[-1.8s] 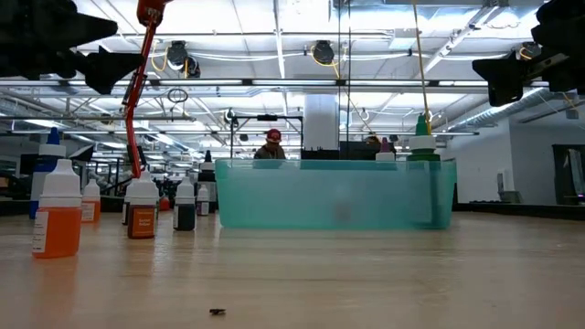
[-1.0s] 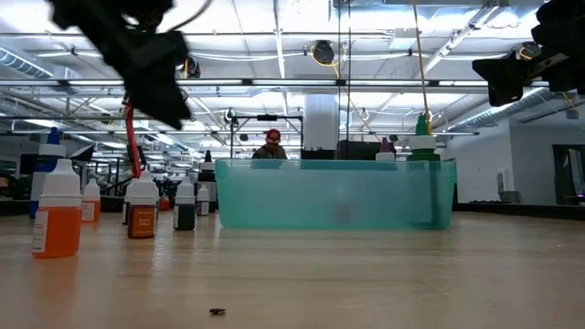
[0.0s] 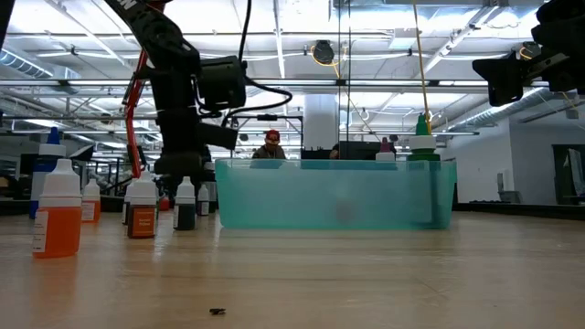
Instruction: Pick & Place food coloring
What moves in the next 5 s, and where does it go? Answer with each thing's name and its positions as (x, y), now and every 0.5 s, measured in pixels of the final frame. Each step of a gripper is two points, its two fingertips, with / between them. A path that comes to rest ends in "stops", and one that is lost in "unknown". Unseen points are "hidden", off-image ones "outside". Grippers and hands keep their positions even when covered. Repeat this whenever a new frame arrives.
small dark purple food coloring bottle: (203, 200) (203, 200) (202, 200) (239, 135) (287, 136) (311, 174) (303, 195) (303, 201) hidden hidden hidden
robot's left gripper: (204, 202)/(199, 216) (212, 202)/(208, 213) (210, 207)/(209, 210) (234, 139)/(233, 140) (301, 159)/(298, 160) (328, 175)/(326, 177) (322, 199)/(320, 200) (322, 201)/(317, 205) (291, 139)/(289, 137) (166, 150)/(177, 142) (166, 181)/(178, 177)

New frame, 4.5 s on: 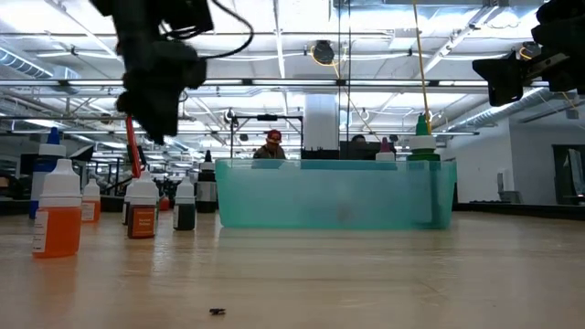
small green food coloring bottle: (153, 202) (153, 202) (153, 202) (153, 202) (156, 191) (197, 132) (286, 89) (298, 141) (311, 193) (314, 203) (314, 203)
robot's left gripper: (166, 150)/(177, 142) (166, 181)/(178, 177) (151, 204)/(161, 207) (147, 212)/(154, 216) (151, 213)/(153, 214) (211, 125)/(213, 122) (304, 110)/(305, 109) (306, 188)/(308, 189) (313, 212)/(317, 214) (307, 143)/(319, 136) (213, 86)/(208, 78)

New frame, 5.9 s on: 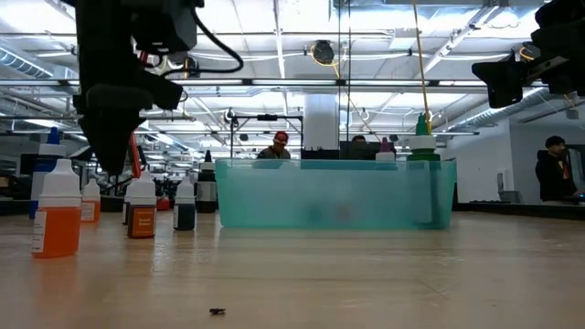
small orange food coloring bottle: (90, 201) (90, 201) (90, 201) (110, 182) (168, 124) (260, 79) (293, 146) (296, 185) (295, 195) (297, 199) (300, 204)
robot's left gripper: (110, 175)/(115, 179) (94, 192)/(100, 198) (94, 202)/(99, 207) (97, 203)/(98, 205) (180, 115)/(180, 114) (280, 69)/(281, 66) (292, 163)/(292, 163) (306, 172)/(307, 172) (299, 194)/(299, 195) (301, 198)/(304, 200) (288, 123)/(290, 113)

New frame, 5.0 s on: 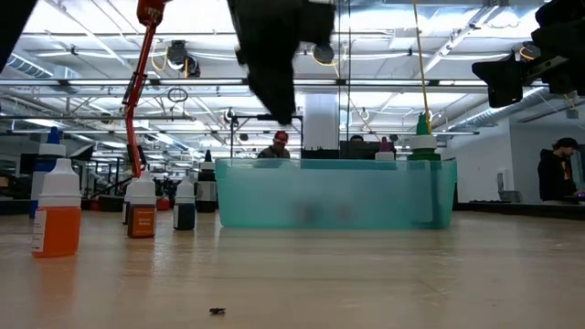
small dark food coloring bottle: hidden hidden hidden hidden hidden hidden hidden (188, 30) (275, 78) (302, 159) (308, 195)
robot's left gripper: (288, 123)/(290, 113) (185, 93)/(180, 86) (25, 154)/(19, 158) outside outside outside outside (219, 11)/(217, 5) (287, 86)/(288, 84) (308, 174)/(309, 174) (316, 196)/(317, 196)

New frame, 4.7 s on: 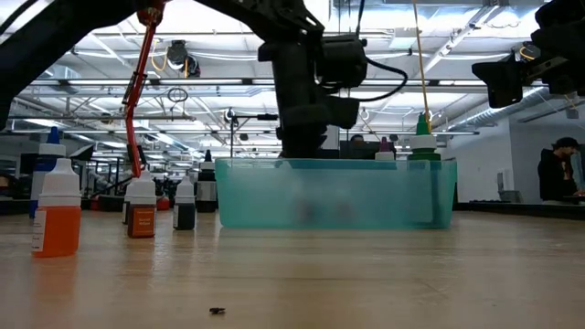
robot's left gripper: (310, 192)/(310, 192) (315, 196)/(318, 196) (307, 159)/(310, 155) (242, 88)/(238, 74) (190, 81)/(180, 72) (140, 178)/(131, 180) (151, 185)/(143, 187) (146, 187)/(140, 187) (146, 200)/(139, 201) stops

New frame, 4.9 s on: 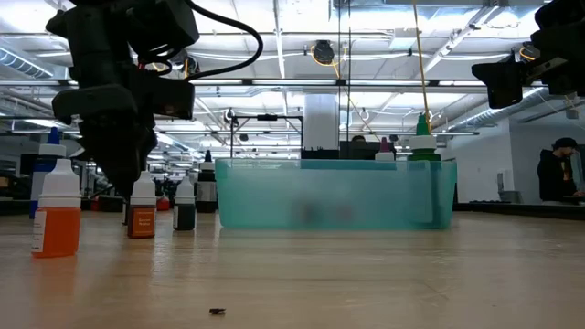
small dark bottle with white label: (131, 203) (133, 194) (191, 192) (250, 191) (285, 193) (286, 200) stops
robot's left gripper: (145, 204)/(140, 205) (149, 193)/(146, 193) (255, 76)/(255, 74) (294, 172)/(293, 173) (297, 189)/(296, 190) (294, 168)/(292, 170) (204, 82)/(201, 70) (83, 137)/(60, 134) (69, 198)/(51, 207) (54, 216)/(40, 222) (95, 178)/(87, 180)

